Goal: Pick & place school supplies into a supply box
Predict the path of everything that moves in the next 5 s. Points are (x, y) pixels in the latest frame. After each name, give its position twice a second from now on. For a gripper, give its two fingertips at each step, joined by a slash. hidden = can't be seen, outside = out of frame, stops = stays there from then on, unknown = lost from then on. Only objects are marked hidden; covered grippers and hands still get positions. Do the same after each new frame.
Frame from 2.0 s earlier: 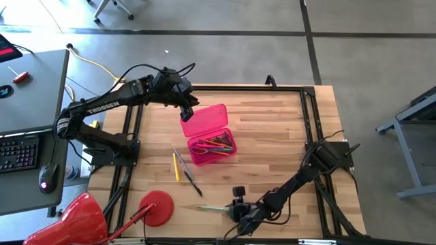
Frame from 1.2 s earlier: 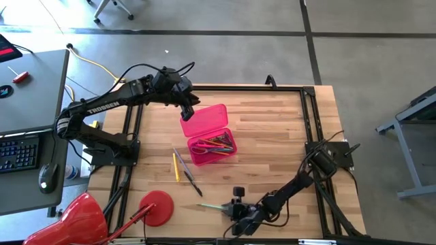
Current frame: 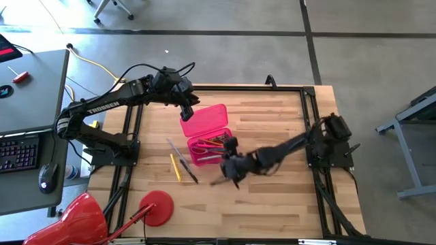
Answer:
yellow pen: (176, 167) (176, 167) (176, 167) (176, 167) (176, 167) (176, 167) (176, 167) (179, 169) (187, 169) (190, 177) (191, 179)
robot's left gripper: (198, 98)/(199, 102) (197, 99)/(198, 103) (192, 100)/(193, 104) (190, 113)/(191, 117) (171, 136)/(171, 140) (175, 160)/(174, 164) (178, 169)/(176, 173) (183, 171)/(181, 175) (189, 170)/(189, 171) (202, 176)/(201, 177) (204, 157)/(204, 158)
robot's right gripper: (223, 157)/(223, 157) (218, 148)/(218, 148) (216, 144)/(215, 140) (222, 149)/(222, 146) (224, 150)/(224, 147) (226, 152)/(226, 149) stops

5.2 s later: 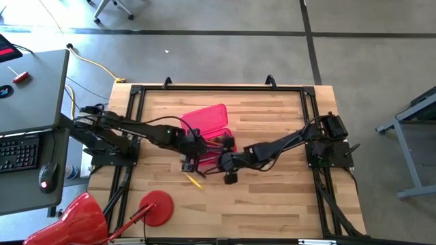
black pen: (193, 169) (193, 169) (193, 169) (194, 169) (195, 169) (201, 157) (207, 149) (208, 147) stops
robot's left gripper: (201, 153)/(201, 154) (194, 127)/(194, 130) (191, 124)/(191, 127) stops
robot's right gripper: (217, 161)/(217, 158) (202, 177)/(203, 173) (202, 178)/(204, 175) (201, 174)/(203, 171) (203, 175)/(203, 174) (216, 149)/(216, 148) (218, 149)/(218, 146) (212, 151)/(212, 146) (203, 176)/(203, 171) (199, 191)/(198, 186) (201, 189)/(201, 184)

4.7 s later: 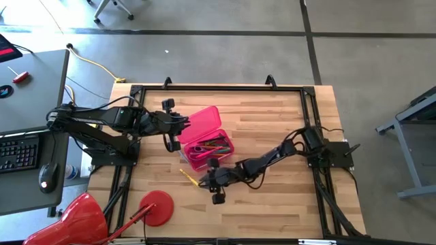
yellow pen: (191, 179) (191, 179) (186, 181) (182, 183) (190, 176) (209, 159) (215, 148) (212, 142) stops
robot's left gripper: (190, 121)/(190, 124) (190, 120)/(191, 124) (190, 120)/(191, 124) (190, 121)/(190, 124) (190, 122)/(190, 125) (190, 121)/(191, 125) (190, 121)/(191, 125) (190, 121)/(190, 124) (185, 125)/(185, 128) (172, 138)/(172, 138) (170, 143)/(171, 143)
robot's right gripper: (200, 188)/(200, 183) (201, 188)/(201, 183) (195, 192)/(196, 187) (197, 187)/(198, 182) (198, 186)/(198, 185) (213, 167)/(213, 167) (224, 152)/(224, 152) (227, 140)/(227, 138) (216, 143)/(216, 142) (218, 139)/(218, 138) (220, 139)/(220, 139)

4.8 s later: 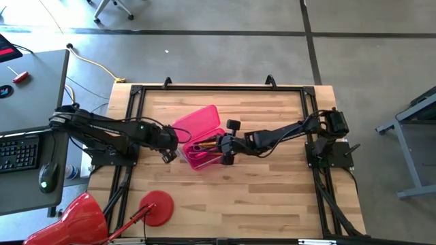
pink plastic supply box: (204, 137) (209, 137) (215, 137) (221, 136) stops
light green pen: (208, 162) (214, 162) (218, 161) stops
black pen: (209, 146) (214, 145) (220, 145) (225, 145) stops
yellow pen: (208, 145) (214, 145) (221, 144) (228, 145) stops
lavender pen: (178, 151) (178, 151) (178, 151) (178, 151) (178, 151) (178, 151) hidden hidden (176, 154) (182, 160) (194, 178)
robot's left gripper: (168, 143)/(169, 144) (172, 140)/(172, 140) (191, 133)/(191, 133) (198, 117)/(198, 118) (173, 126)/(173, 127) (174, 148)/(174, 149) (181, 149)/(178, 154) (182, 153)/(179, 157) (183, 156)/(182, 157) (187, 162)/(186, 164) (198, 179)/(197, 181)
robot's right gripper: (219, 139)/(219, 139) (221, 139)/(221, 139) (224, 145)/(224, 145) (210, 165)/(210, 165) (203, 173)/(204, 168) (204, 173)/(205, 168) (204, 173)/(206, 168) (205, 174)/(206, 168) (205, 174)/(206, 168) (205, 174)/(206, 168) (205, 183)/(207, 177)

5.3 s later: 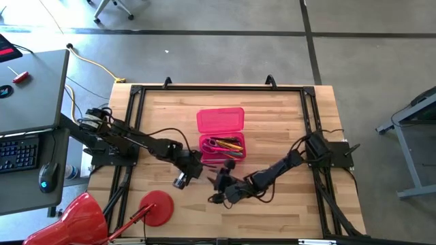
pink plastic supply box: (221, 135) (221, 135) (221, 135) (221, 135) (221, 135) (221, 135) (221, 135) (221, 136) (222, 140) (222, 144) (223, 146)
lavender pen: (196, 176) (215, 167) (228, 145) (227, 143) (227, 142) (227, 142) (227, 142) (227, 142) (227, 142) (227, 142) hidden
robot's left gripper: (199, 176)/(198, 178) (215, 163)/(214, 165) (227, 143)/(227, 145) (228, 137)/(228, 141) (227, 131)/(227, 137) (220, 92)/(220, 92) (207, 85)/(207, 85) (209, 104)/(209, 104) (217, 115)/(217, 115) (221, 128)/(221, 128) (221, 149)/(221, 149)
robot's right gripper: (207, 179)/(209, 173) (230, 165)/(235, 161) (236, 173)/(241, 168) (236, 173)/(241, 168) (236, 172)/(241, 168) (235, 172)/(239, 168) (231, 177)/(231, 177) (236, 172)/(236, 172) (234, 166)/(234, 166) stops

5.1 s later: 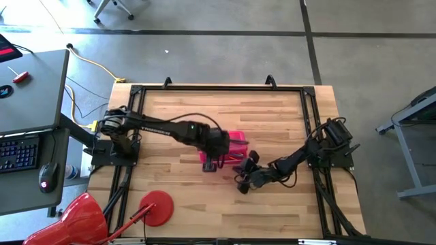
robot's left gripper: (220, 153)/(220, 154) (218, 153)/(218, 154) (218, 154)/(218, 154) (220, 155)/(220, 155) (219, 159)/(219, 159) (218, 154)/(218, 154) (217, 147)/(217, 147) (200, 135)/(200, 135) (176, 133)/(176, 133) (171, 140)/(171, 140) (177, 143)/(176, 144)
robot's right gripper: (233, 169)/(233, 169) (232, 164)/(232, 164) (227, 150)/(227, 150) (229, 123)/(229, 123) (232, 139)/(232, 139) (240, 145)/(240, 145) (234, 145)/(234, 145) (249, 144)/(249, 144) (269, 144)/(269, 144) (275, 152)/(275, 152) (273, 139)/(273, 139)

